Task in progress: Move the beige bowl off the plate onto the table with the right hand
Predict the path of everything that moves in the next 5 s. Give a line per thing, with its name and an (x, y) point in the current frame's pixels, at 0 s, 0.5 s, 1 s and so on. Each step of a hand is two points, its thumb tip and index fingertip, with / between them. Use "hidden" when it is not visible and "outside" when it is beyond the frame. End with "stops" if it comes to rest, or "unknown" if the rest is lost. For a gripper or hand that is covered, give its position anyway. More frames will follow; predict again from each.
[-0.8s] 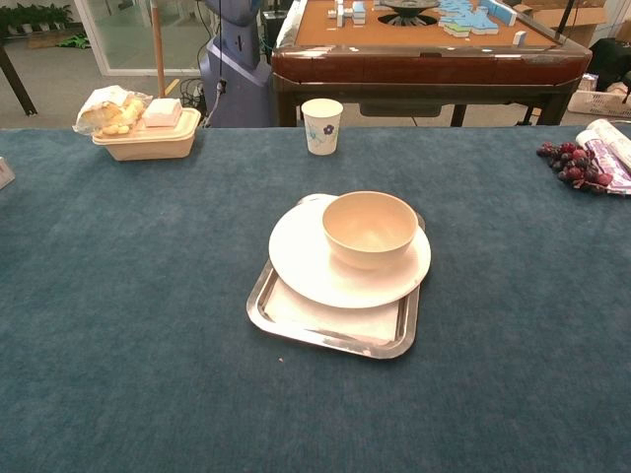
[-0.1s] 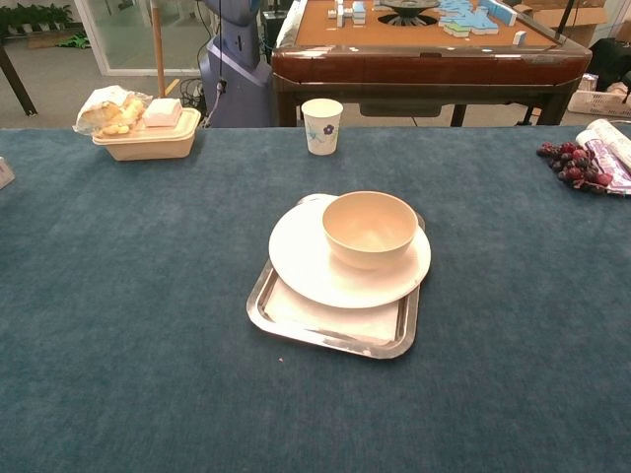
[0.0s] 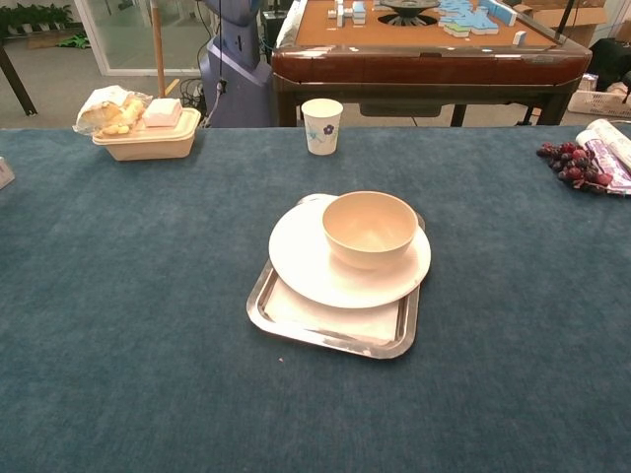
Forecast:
beige bowl: (370, 230) (370, 230) (370, 230) (370, 230) (370, 230) (370, 230) (368, 229) (365, 230) (358, 231) (363, 211) (417, 198)
right robot hand: outside outside (629, 213)/(576, 133) (542, 227)/(481, 151) (484, 241)/(421, 169) (457, 241)/(394, 173) (423, 246)/(363, 180) (385, 257)/(330, 192) (365, 254)/(320, 189) (369, 234)/(325, 166) (428, 224)/(373, 150)

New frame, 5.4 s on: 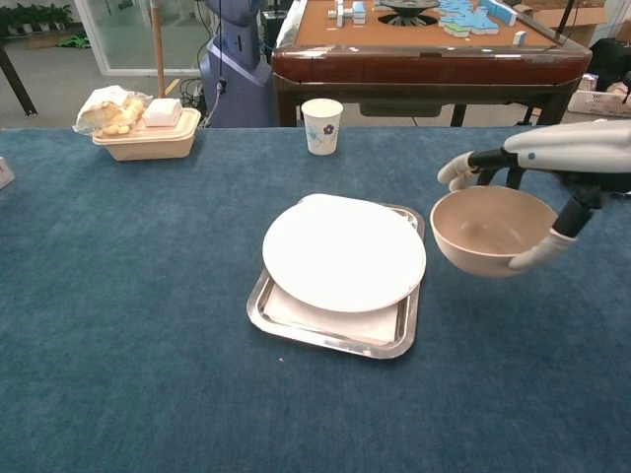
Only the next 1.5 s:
beige bowl: (495, 231) (520, 262) (548, 279) (559, 282)
right robot hand: (510, 265)/(440, 180) (535, 298)/(464, 212) (561, 311)/(483, 223) (593, 287)/(508, 192)

